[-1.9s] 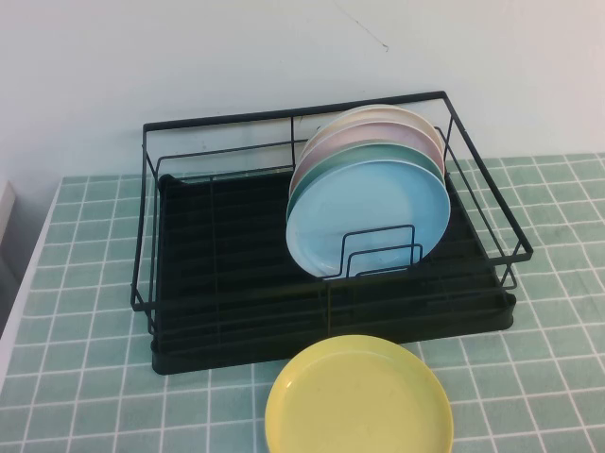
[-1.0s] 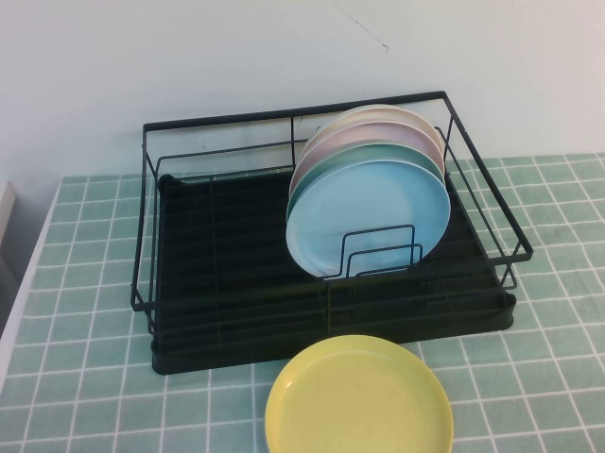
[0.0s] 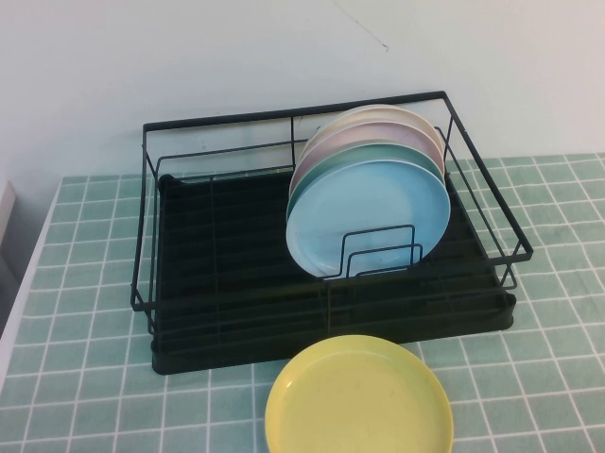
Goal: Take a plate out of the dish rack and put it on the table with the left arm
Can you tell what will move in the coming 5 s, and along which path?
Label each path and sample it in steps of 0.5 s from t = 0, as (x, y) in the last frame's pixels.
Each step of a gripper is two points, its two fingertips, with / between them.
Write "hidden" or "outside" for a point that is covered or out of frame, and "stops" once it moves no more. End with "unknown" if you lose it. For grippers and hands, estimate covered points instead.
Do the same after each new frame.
light blue plate: (368, 220) (368, 220) (368, 220) (368, 220) (368, 220) (368, 220) (368, 220) (368, 220) (370, 216) (381, 194) (393, 172)
robot's left gripper: outside outside outside outside outside outside (108, 130)/(108, 130) (213, 121)/(235, 130) (315, 180)/(339, 201) (307, 204)/(331, 220) (323, 199)/(328, 202)

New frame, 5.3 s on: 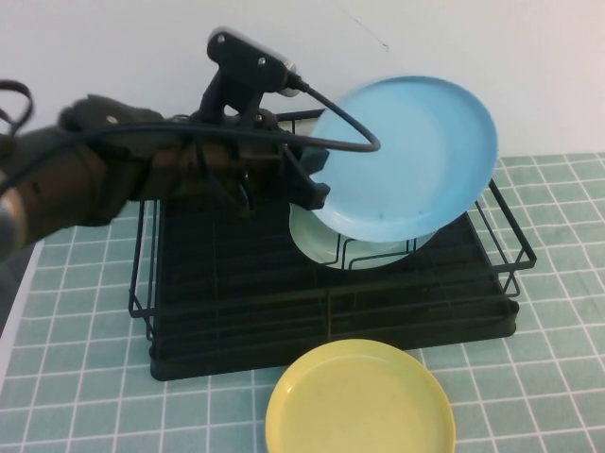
light blue plate: (400, 159) (385, 252) (371, 345) (360, 418) stops
robot's left gripper: (324, 158)/(329, 160) (268, 308)/(273, 312) (274, 390)/(279, 391) (252, 385)/(286, 391) (224, 333)/(229, 335) (138, 316)/(139, 316) (126, 340)/(126, 340) (110, 306)/(110, 306) outside outside outside

